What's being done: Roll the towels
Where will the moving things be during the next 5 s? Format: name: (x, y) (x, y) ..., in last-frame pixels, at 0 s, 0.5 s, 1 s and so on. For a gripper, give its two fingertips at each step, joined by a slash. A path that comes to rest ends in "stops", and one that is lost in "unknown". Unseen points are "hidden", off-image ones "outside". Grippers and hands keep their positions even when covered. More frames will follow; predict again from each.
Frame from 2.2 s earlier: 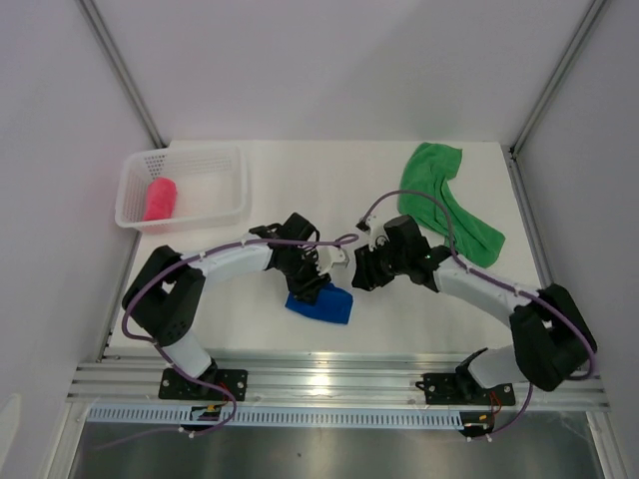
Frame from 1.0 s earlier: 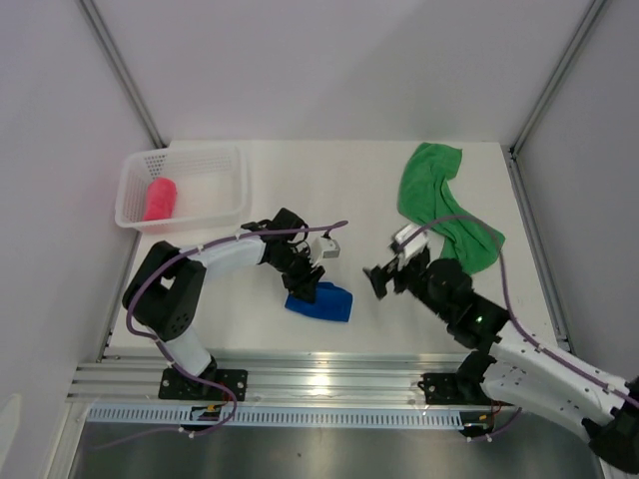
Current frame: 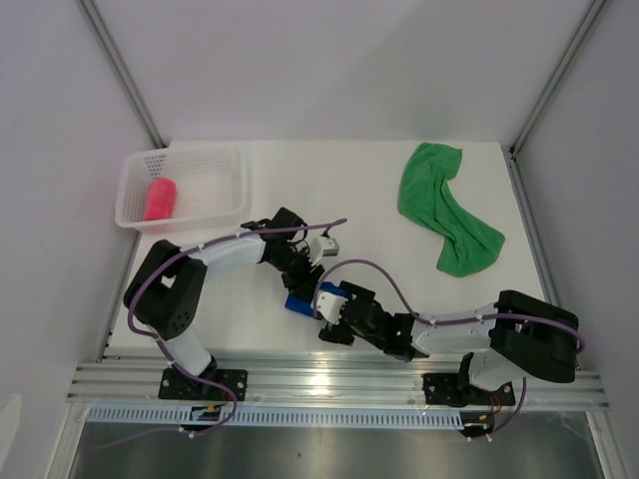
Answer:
blue towel: (319, 301) (316, 300) (313, 300) (313, 303) (314, 304) (316, 304) (317, 305) (307, 287) (251, 207) (195, 193) (187, 194)
robot's left gripper: (310, 292)/(314, 301) (305, 289)/(310, 300) (297, 270)/(302, 286) (312, 281)/(309, 308) (318, 293)/(313, 316) (320, 295)/(319, 308) (320, 299)/(320, 308) (317, 295)/(318, 304) (250, 205)/(258, 209) (185, 192)/(194, 193) (177, 184)/(186, 186)
robot's right gripper: (334, 322)/(347, 291) (337, 311)/(342, 302) (335, 312)/(340, 305) (333, 313)/(338, 310) (335, 312)/(339, 309) (340, 309)/(351, 304) (359, 295)/(372, 290) (368, 288)/(382, 283) (367, 271)/(382, 266) (357, 242)/(373, 238) (355, 231)/(371, 229)

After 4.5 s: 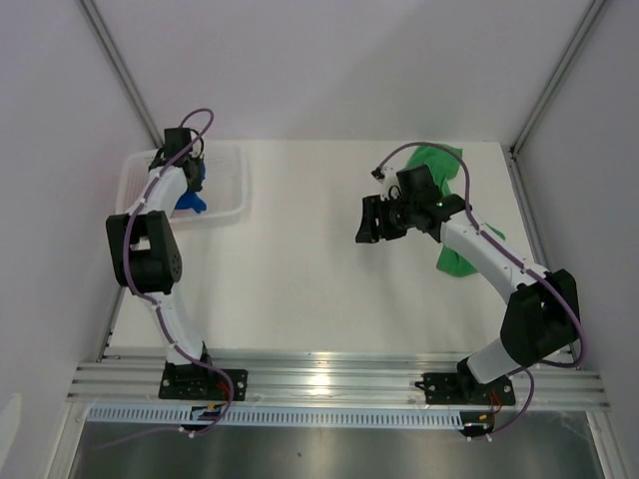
robot's left gripper: (182, 186)/(192, 187) (179, 190)/(188, 192) (183, 204)/(192, 204) (176, 208)/(186, 207) (176, 210)/(189, 209) (173, 204)/(177, 205) (170, 197)/(174, 199) (182, 207)/(193, 212) (185, 208)/(200, 213) (185, 213)/(202, 214) (184, 210)/(206, 212)
robot's right gripper: (357, 240)/(373, 236) (355, 231)/(372, 229) (363, 227)/(379, 224) (363, 225)/(380, 223) (365, 225)/(382, 223) (366, 226)/(382, 223) (369, 229)/(386, 227) (372, 231)/(389, 230) stops

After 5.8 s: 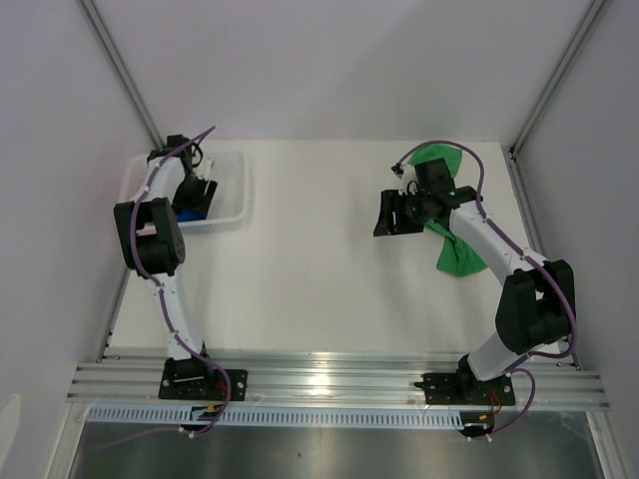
robot's left gripper: (184, 216)/(205, 221) (178, 215)/(191, 221) (177, 212)/(190, 221) (182, 213)/(204, 222) (180, 205)/(204, 215) (176, 169)/(201, 180) (210, 192)/(216, 195) (202, 197)/(208, 200) (207, 186)/(216, 190) (197, 155)/(218, 163) (198, 148)/(223, 159)
robot's right gripper: (375, 233)/(392, 232) (376, 232)/(392, 231) (376, 232)/(392, 230) (376, 233)/(392, 232) (376, 235)/(392, 234) (377, 232)/(393, 230) (379, 206)/(396, 205) (383, 206)/(401, 206) (385, 210)/(402, 209) (438, 224)/(458, 228) (440, 270)/(452, 273)

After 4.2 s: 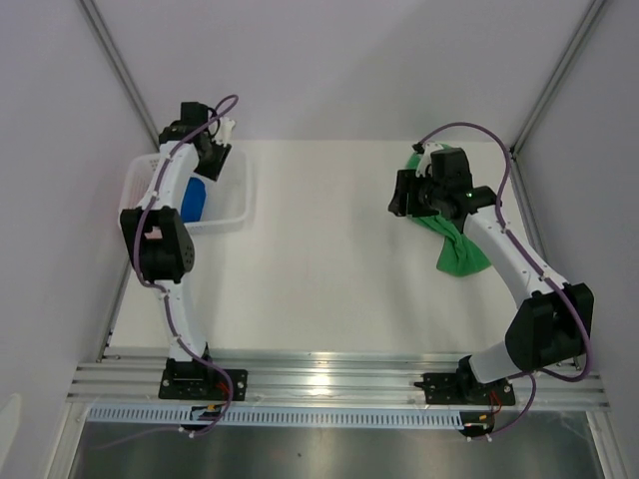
green towel: (445, 209) (445, 209) (444, 207) (405, 239) (391, 241) (337, 234) (326, 282) (335, 297) (338, 289) (339, 276) (340, 270)
robot's left gripper: (206, 175)/(216, 179) (197, 145)/(222, 156) (199, 151)/(224, 163) (197, 163)/(222, 175) (200, 161)/(224, 173) (223, 161)/(244, 174) (226, 170)/(245, 183) (279, 262)/(285, 279) (285, 318)/(286, 338) (280, 272)/(284, 285) (286, 270)/(288, 288)
robot's right gripper: (391, 208)/(410, 207) (449, 254)/(468, 259) (439, 267)/(439, 267) (357, 277)/(357, 277) (412, 235)/(412, 235) (292, 177)/(292, 177) (385, 187)/(385, 187) (414, 244)/(414, 244) (415, 246)/(415, 246) (420, 255)/(420, 255) (416, 252)/(416, 252)

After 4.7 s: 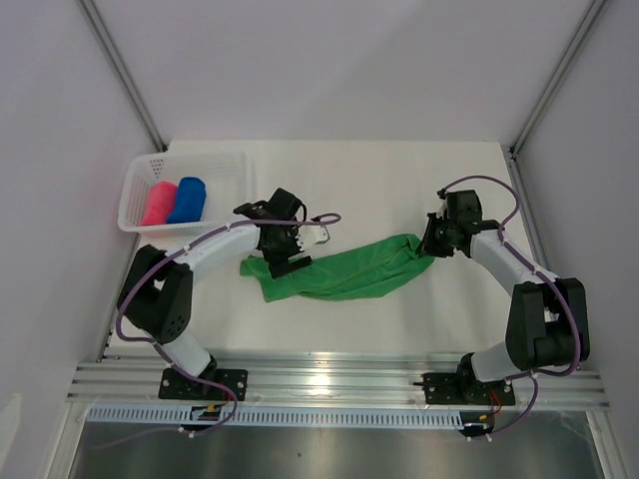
green towel: (339, 270) (341, 270) (342, 270) (348, 251) (354, 226) (366, 234) (358, 252) (350, 268) (350, 275) (349, 284) (346, 285)
robot's left gripper: (275, 247)/(284, 274) (272, 295)/(273, 312) (267, 285)/(268, 302) (257, 287)/(257, 287) (229, 209)/(229, 209) (208, 214)/(208, 214) (233, 229)/(233, 229) (254, 226)/(254, 226) (242, 247)/(242, 247) (236, 267)/(236, 267) (234, 272)/(234, 272)
robot's right gripper: (418, 251)/(418, 251) (416, 252)/(416, 252) (416, 251)/(416, 251) (425, 244)/(425, 244) (476, 207)/(476, 207) (524, 206)/(524, 206) (479, 239)/(479, 239) (455, 229)/(455, 229) (461, 255)/(461, 255) (457, 271)/(457, 271) (454, 296)/(454, 296)

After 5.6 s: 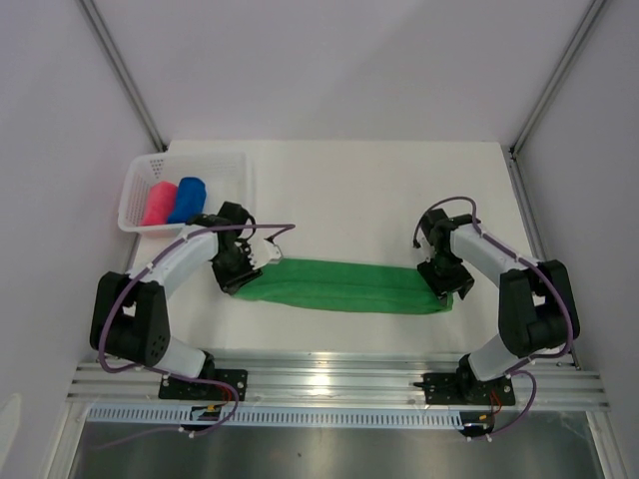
green towel: (343, 286) (343, 286) (343, 286) (343, 285) (349, 261) (352, 253) stops
robot's left gripper: (230, 282)/(233, 293) (229, 245)/(238, 257) (237, 251)/(249, 264) (246, 265)/(246, 265) (253, 237)/(253, 237) (247, 221)/(261, 234) (254, 252)/(263, 265) (247, 261)/(255, 276) (247, 267)/(251, 274) (252, 271)/(252, 271) (248, 268)/(248, 268)
robot's right gripper: (446, 305)/(461, 298) (451, 270)/(471, 266) (442, 274)/(458, 274) (444, 275)/(444, 275) (449, 249)/(449, 249) (457, 222)/(472, 225) (454, 265)/(462, 270) (447, 262)/(456, 268) (448, 269)/(450, 270) (451, 269)/(451, 269) (457, 271)/(457, 271)

